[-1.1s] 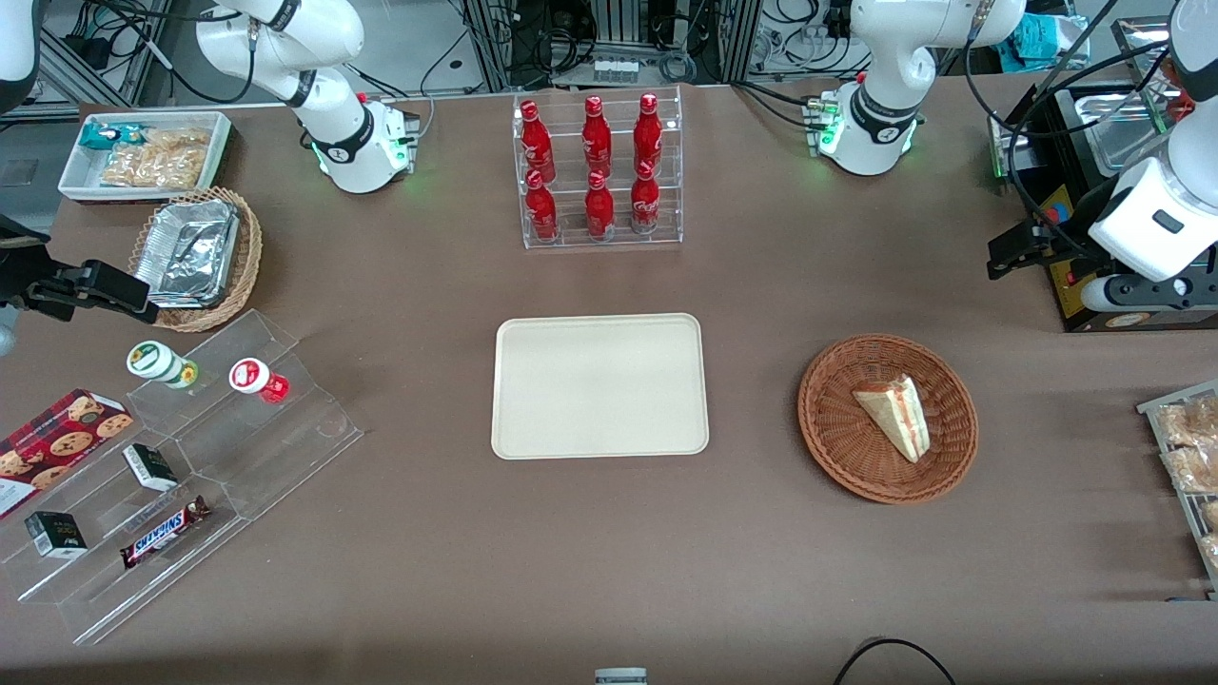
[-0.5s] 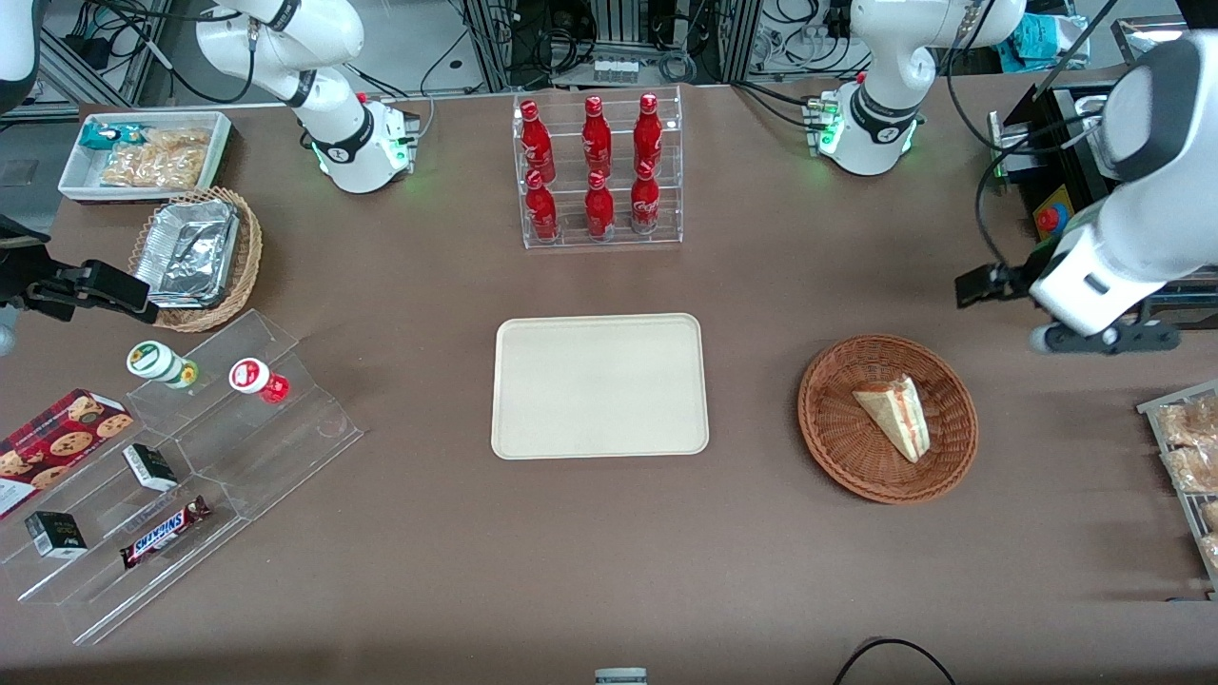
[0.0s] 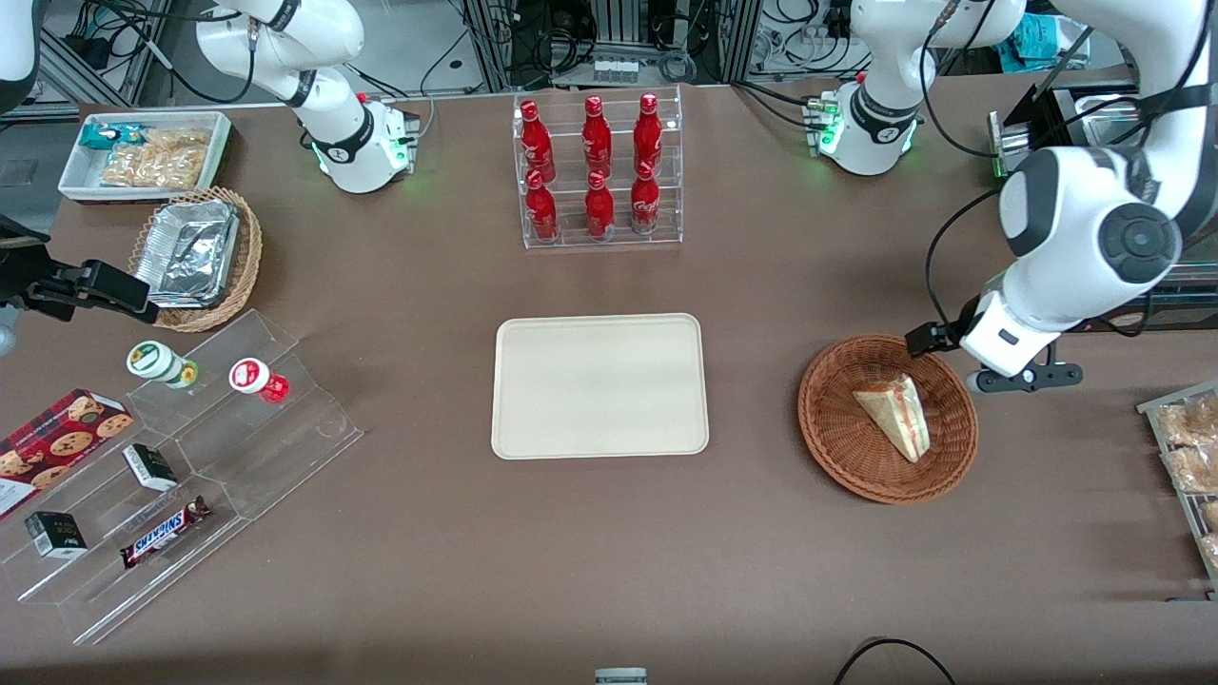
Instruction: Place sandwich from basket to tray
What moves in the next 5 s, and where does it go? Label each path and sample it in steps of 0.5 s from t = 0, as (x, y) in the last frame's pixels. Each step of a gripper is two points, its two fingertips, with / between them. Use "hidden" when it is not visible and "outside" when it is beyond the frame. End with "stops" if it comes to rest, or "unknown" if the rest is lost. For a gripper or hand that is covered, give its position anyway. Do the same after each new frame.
triangular sandwich: (896, 415) (896, 415) (896, 415) (896, 415) (898, 415) (880, 407) (800, 396) (676, 396) (619, 383) (603, 381) (599, 384)
gripper: (914, 354)/(973, 348) (904, 386)/(944, 355) (878, 407)/(910, 370) (882, 409)/(914, 372) (885, 411)/(901, 392) (891, 387)/(899, 380) (803, 378)/(811, 377) (680, 366)/(688, 365) (612, 348)/(619, 347) (598, 355)/(605, 353) (595, 361)/(605, 359)

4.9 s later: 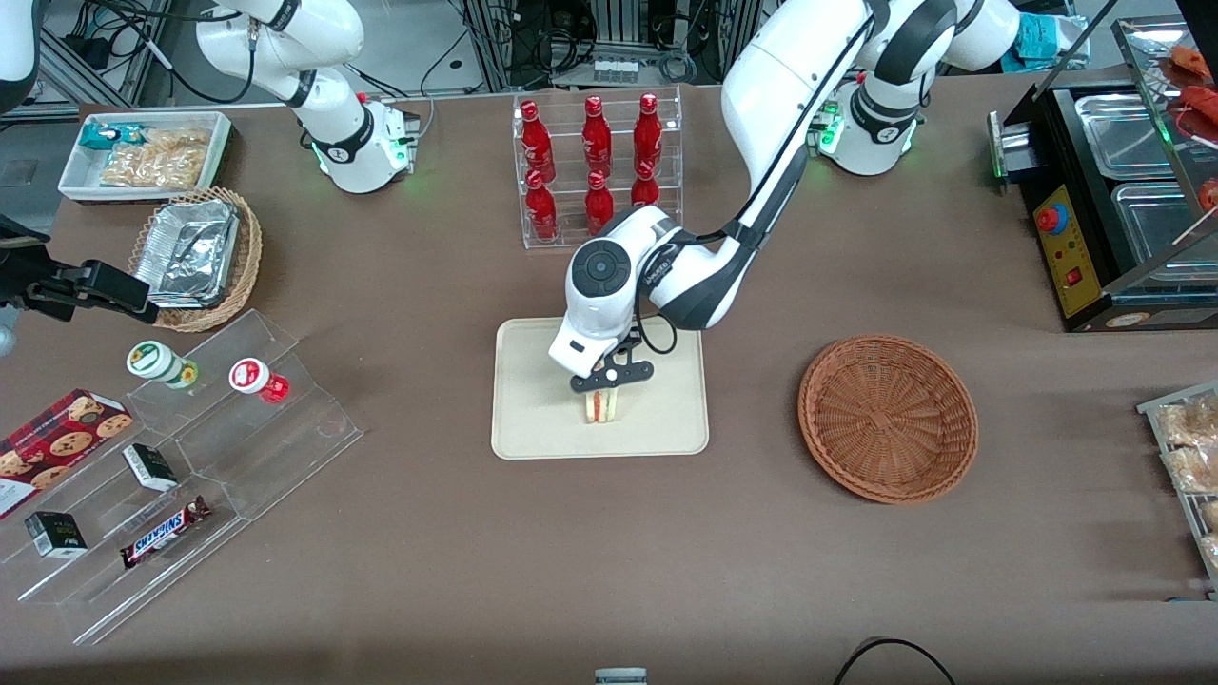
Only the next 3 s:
gripper: (596, 361)/(604, 359) (583, 364)/(617, 357) (567, 362)/(618, 353) (604, 343)/(659, 328) (710, 359)/(768, 339) (816, 327)/(879, 316) (916, 290)/(983, 282)

